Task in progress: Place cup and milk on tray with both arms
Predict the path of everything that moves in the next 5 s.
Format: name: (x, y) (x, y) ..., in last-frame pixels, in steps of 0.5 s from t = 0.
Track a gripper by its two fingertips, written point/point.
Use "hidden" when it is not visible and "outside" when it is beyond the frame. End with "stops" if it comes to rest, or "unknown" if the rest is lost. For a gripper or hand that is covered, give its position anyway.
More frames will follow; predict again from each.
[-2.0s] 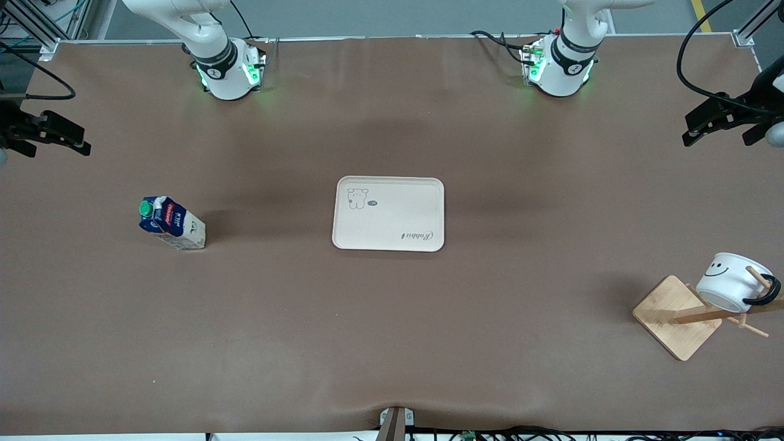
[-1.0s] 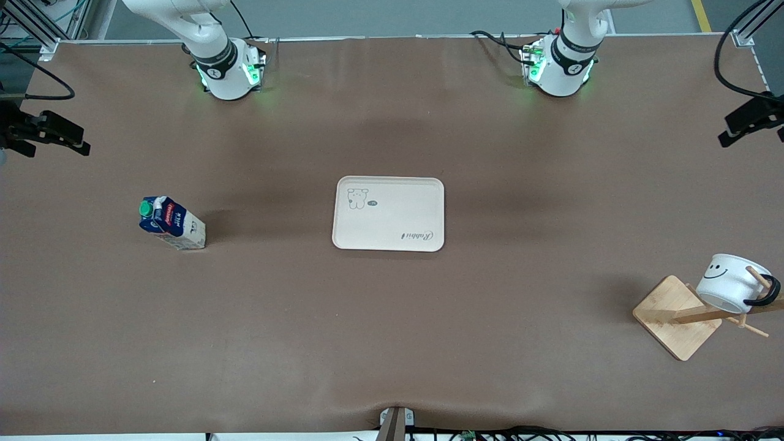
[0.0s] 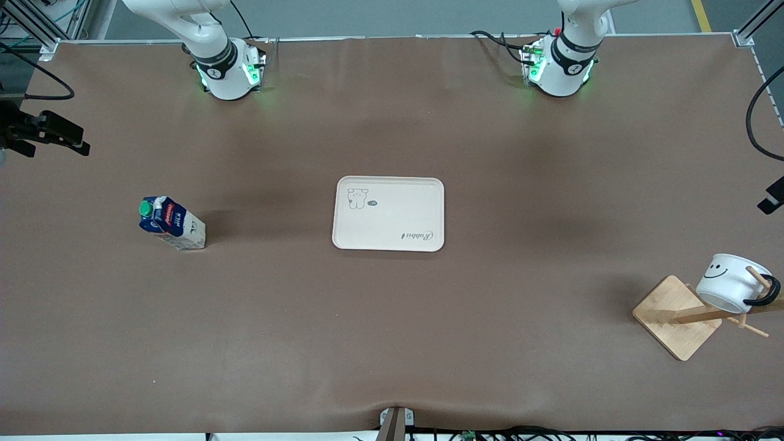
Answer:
white smiley cup: (736, 283) (736, 283) (736, 283) (737, 283) (738, 282) (739, 281) (725, 271) (704, 263) (663, 259) (592, 249) (512, 230)
robot's left gripper: (764, 211)/outside (750, 232)/outside (739, 254)/(771, 247) (730, 267)/(757, 266) (731, 276)/(743, 275) (727, 279)/(729, 279) (716, 269)/(718, 269) (695, 254)/(697, 254) (647, 251)/(648, 252) (578, 242)/(580, 242) (494, 222)/(497, 221)
robot's right gripper: (36, 152)/(86, 151) (36, 153)/(86, 152) (36, 154)/(86, 153) (32, 161)/(83, 160) (38, 168)/(88, 167) (46, 178)/(94, 178) (64, 189)/(110, 189) (74, 193)/(118, 193) (87, 199)/(129, 200) (104, 204)/(144, 206) (120, 219)/(158, 220)

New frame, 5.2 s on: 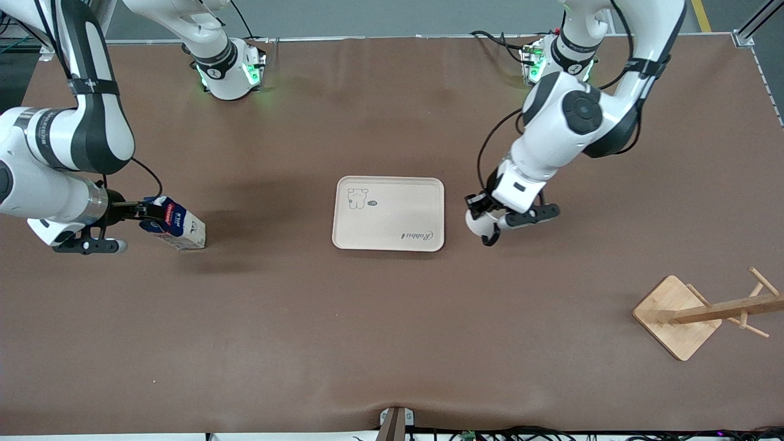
white smiley cup: (485, 223) (436, 213) (430, 208) (426, 206) hidden hidden (424, 200) stops
blue and white milk carton: (173, 223) (173, 223) (173, 223) (176, 221) (180, 215) (186, 214) (195, 220) (213, 214) (242, 205) (290, 205) (333, 204)
robot's left gripper: (474, 216)/(476, 215) (425, 207)/(426, 206) (413, 199)/(414, 198) (410, 194)/(412, 193) (409, 199)/(411, 198) (410, 197)/(412, 196) (410, 201)/(412, 200) (404, 211)/(417, 202) (402, 225)/(429, 205) (457, 236)/(489, 214) (556, 243)/(591, 219)
robot's right gripper: (124, 216)/(161, 216) (132, 208)/(168, 206) (133, 216)/(169, 212) (145, 209)/(167, 206) (149, 200)/(168, 198) (155, 199)/(177, 196) (150, 203)/(173, 201) (185, 196)/(206, 193) (214, 185)/(236, 185) (273, 184)/(295, 183) (321, 192)/(341, 191)

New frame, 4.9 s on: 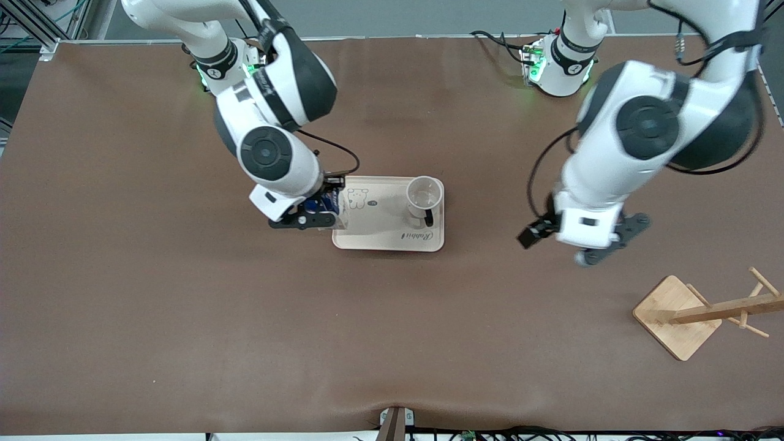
blue and white milk carton: (331, 205) (339, 203) (347, 202) (355, 201) stops
robot's left gripper: (530, 242)/(565, 218) (631, 244)/(668, 219) (682, 220)/(725, 197) (693, 193)/(744, 175) (689, 188)/(741, 172) (685, 179)/(739, 163) (681, 162)/(738, 150) (693, 144)/(752, 136) (694, 136)/(749, 128) (681, 135)/(736, 129) (671, 134)/(725, 129)
robot's right gripper: (311, 189)/(331, 188) (341, 201)/(360, 200) (340, 197)/(359, 196) (343, 192)/(362, 191) (341, 192)/(363, 191) (335, 193)/(370, 191) (339, 192)/(375, 191) (317, 190)/(355, 191) (236, 202)/(277, 211) (132, 204)/(170, 222) (41, 176)/(86, 193)

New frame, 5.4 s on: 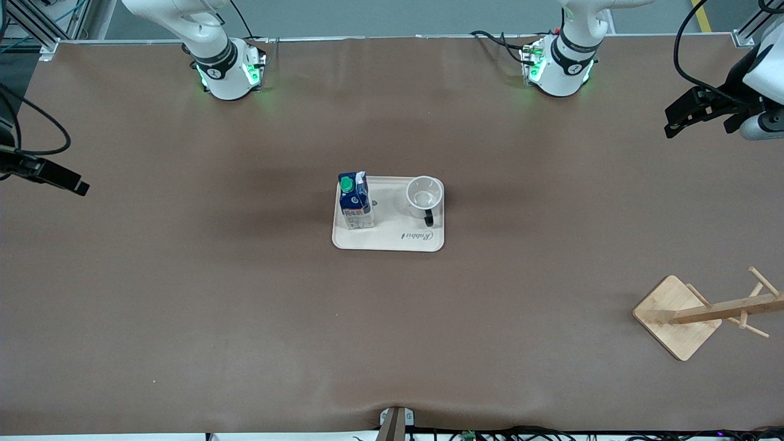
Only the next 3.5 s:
robot's right gripper: (40, 177)/(85, 190) (47, 160)/(93, 166) stops

